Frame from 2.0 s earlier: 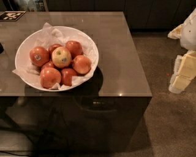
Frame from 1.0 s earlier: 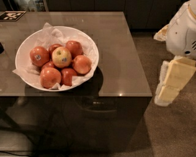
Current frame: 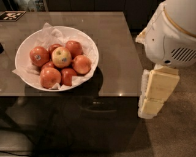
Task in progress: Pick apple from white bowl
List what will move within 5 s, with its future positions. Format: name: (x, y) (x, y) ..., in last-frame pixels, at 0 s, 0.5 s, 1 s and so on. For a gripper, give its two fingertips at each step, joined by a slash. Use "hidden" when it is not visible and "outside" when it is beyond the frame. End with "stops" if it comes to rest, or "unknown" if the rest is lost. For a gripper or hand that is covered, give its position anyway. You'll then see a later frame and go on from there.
robot gripper: (145, 116)/(137, 40) (126, 89)/(125, 19) (108, 67)/(115, 2) (99, 64)/(106, 0) (81, 57)/(87, 2) (75, 60)/(79, 9) (70, 64)/(71, 17) (61, 69)/(63, 28) (57, 74)/(59, 36) (62, 76)/(64, 41) (63, 77)/(65, 43)

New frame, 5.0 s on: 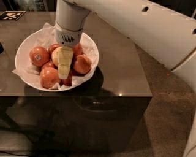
yellow-red apple: (62, 57) (61, 57) (61, 57) (61, 56) (61, 55) (60, 55) (60, 54) (62, 55) (61, 57) (61, 56) (58, 55)
robot gripper: (63, 77)/(65, 43) (63, 76)/(65, 45) (62, 75)/(64, 48) (62, 73)/(64, 50) (63, 68)/(64, 53) (63, 64)/(64, 55) (63, 61)/(64, 55) (64, 61)/(66, 55) (64, 63)/(66, 57) (65, 56)/(66, 52) (66, 44)/(66, 42)

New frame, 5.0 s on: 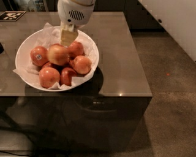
robot gripper: (66, 44)/(66, 42) (64, 38)/(65, 36) (64, 36)/(65, 34) (64, 42)/(65, 30) (64, 52)/(65, 19) (64, 58)/(64, 14) (61, 61)/(62, 19) (60, 66)/(61, 26) (61, 68)/(62, 31) (63, 70)/(63, 34) (65, 72)/(66, 37)

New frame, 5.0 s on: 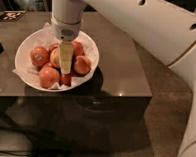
yellow-red apple: (60, 58) (60, 58) (60, 58) (60, 58) (59, 58) (58, 59) (59, 59) (59, 55) (62, 44) (63, 32) (59, 13)
robot gripper: (65, 72)/(66, 37) (66, 73)/(66, 40) (64, 75)/(65, 42) (62, 77)/(63, 45) (62, 75)/(63, 48) (61, 73)/(63, 50) (62, 72)/(63, 52) (62, 68)/(64, 48) (66, 59)/(67, 36) (66, 47)/(68, 24) (64, 31)/(66, 6)

